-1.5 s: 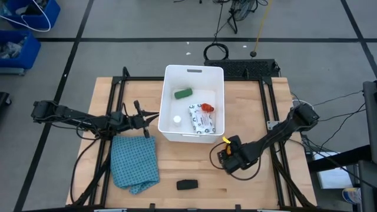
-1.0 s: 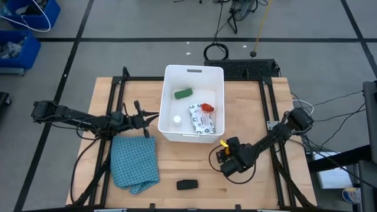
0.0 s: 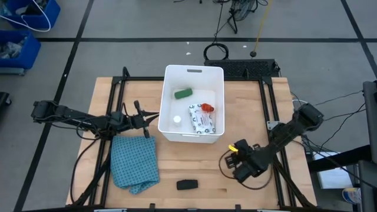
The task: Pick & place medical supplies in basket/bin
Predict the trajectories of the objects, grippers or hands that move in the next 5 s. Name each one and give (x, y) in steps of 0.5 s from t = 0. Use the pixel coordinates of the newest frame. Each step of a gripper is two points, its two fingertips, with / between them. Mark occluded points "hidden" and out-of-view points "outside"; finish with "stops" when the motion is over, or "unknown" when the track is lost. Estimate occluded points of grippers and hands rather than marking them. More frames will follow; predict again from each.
orange pill bottle with white cap: (234, 152) (240, 137) (246, 122) (253, 107) (256, 95) (232, 94) (220, 86) (198, 83) (186, 87) (185, 93) (186, 98)
robot's right gripper: (233, 152)/(240, 149) (239, 134)/(243, 129) (245, 119)/(249, 112) (249, 110)/(253, 103) (251, 99)/(255, 90) (228, 99)/(230, 91) (221, 88)/(223, 80) (198, 86)/(198, 79) (188, 88)/(187, 82) (188, 98)/(186, 93) (190, 106)/(188, 101)

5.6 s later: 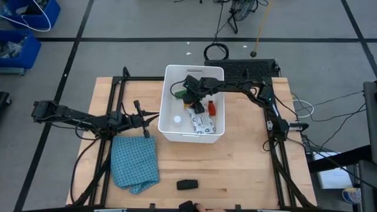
robot's left gripper: (160, 113)/(160, 115) (160, 113)/(160, 114) (160, 113)/(160, 114) (160, 113)/(160, 114) (159, 112)/(160, 114) (161, 115)/(161, 116) (165, 124)/(165, 126) (177, 167)/(176, 170) (184, 173)/(181, 187) (191, 177)/(187, 193) (189, 180)/(188, 194)
robot's right gripper: (190, 106)/(188, 100) (191, 103)/(189, 93) (200, 89)/(200, 80) (210, 100)/(210, 100) (222, 116)/(222, 116) (227, 118)/(227, 118) (227, 120)/(227, 120) (227, 121)/(227, 121) (227, 120)/(227, 120) (227, 116)/(227, 116) (227, 116)/(227, 116)

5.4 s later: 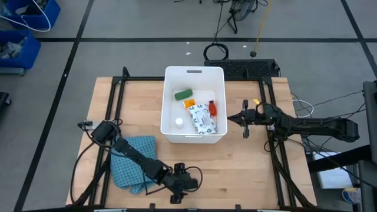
black bandage roll: (187, 184) (185, 181) (174, 156) (156, 126) (148, 116) (147, 110) (155, 103) (179, 99) (203, 95) (207, 99) (207, 103)
robot's left gripper: (190, 180)/(188, 194) (187, 188)/(186, 192) (175, 155)/(174, 159) (155, 119)/(156, 123) (150, 111)/(151, 115) (150, 111)/(151, 114) (147, 95)/(149, 98) (186, 86)/(187, 90) (208, 92)/(208, 95) (208, 99)/(207, 101) (206, 104)/(206, 106)

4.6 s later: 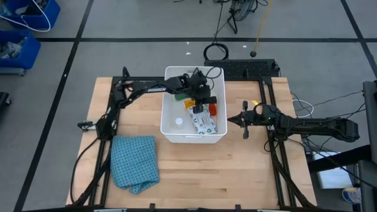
robot's left gripper: (207, 99)/(207, 102) (206, 104)/(206, 106) (207, 100)/(207, 107) (195, 90)/(193, 103) (165, 110)/(165, 111) (150, 114)/(150, 114) stops

